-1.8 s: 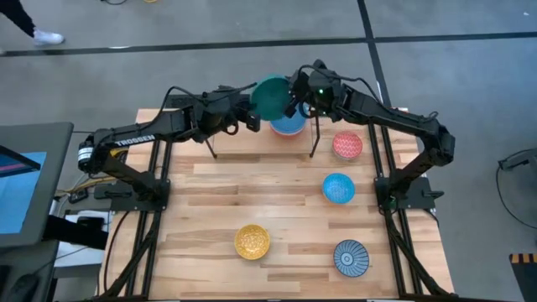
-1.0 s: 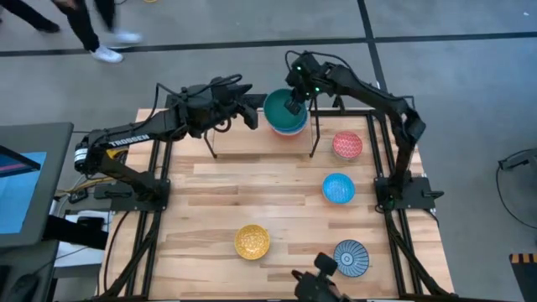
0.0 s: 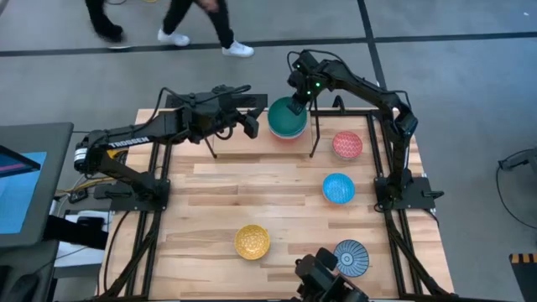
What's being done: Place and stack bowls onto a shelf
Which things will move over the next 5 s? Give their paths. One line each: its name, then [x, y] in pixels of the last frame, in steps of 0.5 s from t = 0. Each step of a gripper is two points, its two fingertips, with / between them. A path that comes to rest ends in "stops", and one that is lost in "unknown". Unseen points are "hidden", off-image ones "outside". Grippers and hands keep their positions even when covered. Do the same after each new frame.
robot's left gripper: [252, 96]/[264, 106] [251, 101]/[263, 111] [250, 102]/[262, 112] [250, 102]/[262, 113] [250, 109]/[261, 119] [272, 119]/[281, 129] [268, 114]/[279, 122] [267, 122]/[278, 131] [237, 113]/[247, 123] [233, 122]/[241, 134] [231, 122]/[239, 133]
robot's right gripper: [292, 104]/[294, 102] [297, 101]/[302, 96] [302, 111]/[304, 108] [303, 104]/[305, 101] [299, 114]/[301, 112] [316, 115]/[318, 113] [345, 129]/[349, 128] [339, 140]/[348, 136] [348, 135]/[361, 135] [351, 151]/[362, 154] [353, 149]/[364, 155]

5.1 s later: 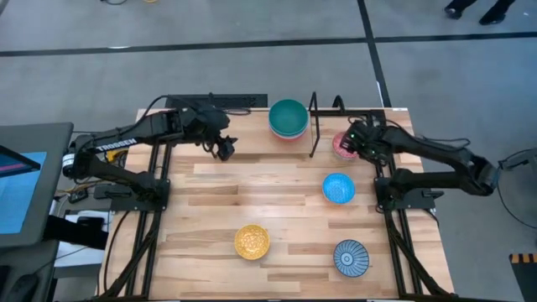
robot's left gripper: [229, 126]/[237, 138] [224, 135]/[230, 148] [226, 138]/[231, 152] [232, 145]/[236, 158] [236, 157]/[241, 170] [239, 191]/[245, 204] [226, 220]/[233, 233] [217, 215]/[222, 230] [225, 204]/[225, 220] [234, 197]/[236, 210] [248, 192]/[254, 203]
robot's right gripper: [349, 150]/[360, 156] [329, 162]/[339, 165] [314, 176]/[325, 178] [295, 187]/[307, 187] [296, 212]/[307, 209] [297, 239]/[307, 235] [275, 243]/[286, 240] [280, 237]/[292, 233] [299, 237]/[312, 234] [309, 225]/[321, 218] [286, 176]/[295, 170]

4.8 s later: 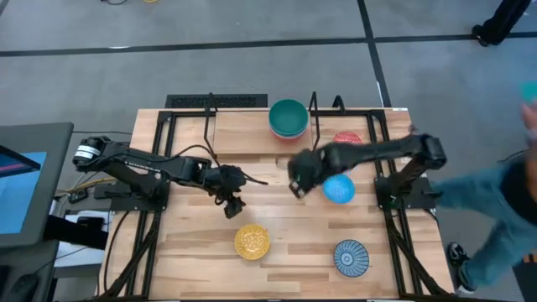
red patterned bowl: [347, 145] hidden hidden hidden [347, 145] [347, 145] [347, 145] [347, 145] [343, 145] [347, 131] [323, 97]
robot's left gripper: [242, 192]/[246, 204] [247, 201]/[254, 210] [246, 215]/[251, 222] [241, 216]/[244, 225] [242, 205]/[242, 215] [239, 197]/[239, 207] [243, 169]/[245, 178] [244, 146]/[249, 152] [250, 129]/[255, 133] [250, 110]/[254, 114] [240, 78]/[245, 84]
robot's right gripper: [302, 186]/[313, 178] [278, 173]/[286, 166] [269, 172]/[278, 166] [276, 192]/[286, 187] [296, 211]/[308, 208] [319, 201]/[332, 197] [345, 168]/[359, 168] [351, 147]/[361, 152] [354, 148]/[355, 148] [359, 136]/[360, 137] [339, 86]/[340, 87]

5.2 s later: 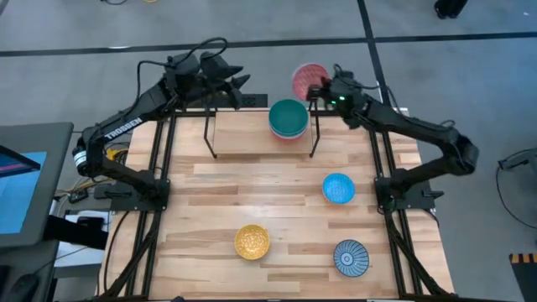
red patterned bowl: [310, 82] [274, 77] [273, 75] [270, 81] [270, 79] [270, 77] [270, 72] [267, 72] [262, 76] [258, 81] [256, 84]
robot's left gripper: [242, 67]/[248, 73] [252, 69]/[258, 77] [254, 68]/[260, 76] [252, 65]/[258, 73] [255, 69]/[258, 72] [256, 69]/[258, 72] [254, 64]/[257, 66] [251, 60]/[251, 60] [247, 63]/[247, 63] [245, 69]/[245, 69] [244, 69]/[244, 69]
robot's right gripper: [323, 77]/[324, 77] [287, 70]/[288, 70] [287, 67]/[288, 66] [282, 71]/[283, 70] [282, 67]/[284, 66] [281, 67]/[283, 65] [277, 63]/[279, 60] [273, 63]/[275, 60] [265, 69]/[267, 67] [261, 77]/[263, 75] [266, 73]/[268, 71]

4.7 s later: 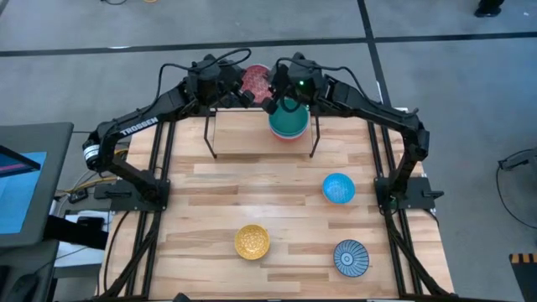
red patterned bowl: [256, 83] [256, 84] [256, 85] [251, 83] [243, 87] [241, 101] [242, 119] [242, 126] stops
robot's left gripper: [244, 69]/[245, 69] [244, 70]/[244, 70] [244, 70]/[244, 70] [237, 68]/[237, 68] [233, 70]/[233, 70] [227, 84]/[227, 84] [237, 111]/[237, 111] [236, 113]/[236, 113] [230, 106]/[233, 111] [232, 89]/[237, 95] [242, 99]/[246, 105]
robot's right gripper: [264, 76]/[266, 73] [266, 72]/[268, 70] [266, 73]/[268, 71] [264, 77]/[273, 67] [281, 67]/[292, 58] [306, 59]/[318, 52] [318, 76]/[331, 70] [335, 110]/[347, 108] [337, 153]/[348, 150] [342, 178]/[352, 174] [345, 183]/[348, 182]

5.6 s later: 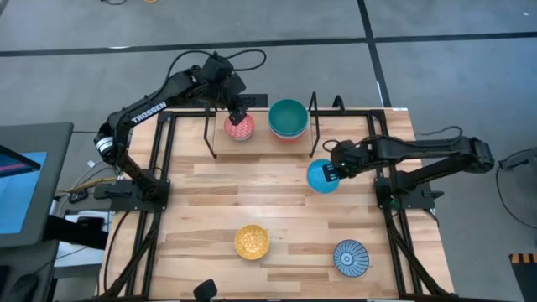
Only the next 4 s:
bright blue patterned bowl: [323, 176] [310, 155] [297, 134] [286, 117] [285, 117] [281, 115] [269, 116] [255, 118] [241, 121]
robot's left gripper: [244, 102]/[247, 108] [256, 112]/[259, 119] [267, 105]/[271, 116] [267, 98]/[271, 109] [274, 102]/[279, 113] [271, 95]/[273, 99] [258, 86]/[258, 86] [234, 95]/[234, 95] [236, 111]/[236, 112]
robot's right gripper: [334, 173]/[335, 173] [315, 144]/[316, 143] [299, 121]/[300, 120] [304, 109]/[305, 108] [299, 107]/[300, 106] [292, 106]/[293, 105] [292, 102]/[294, 100] [316, 105]/[323, 99] [318, 119]/[325, 113]

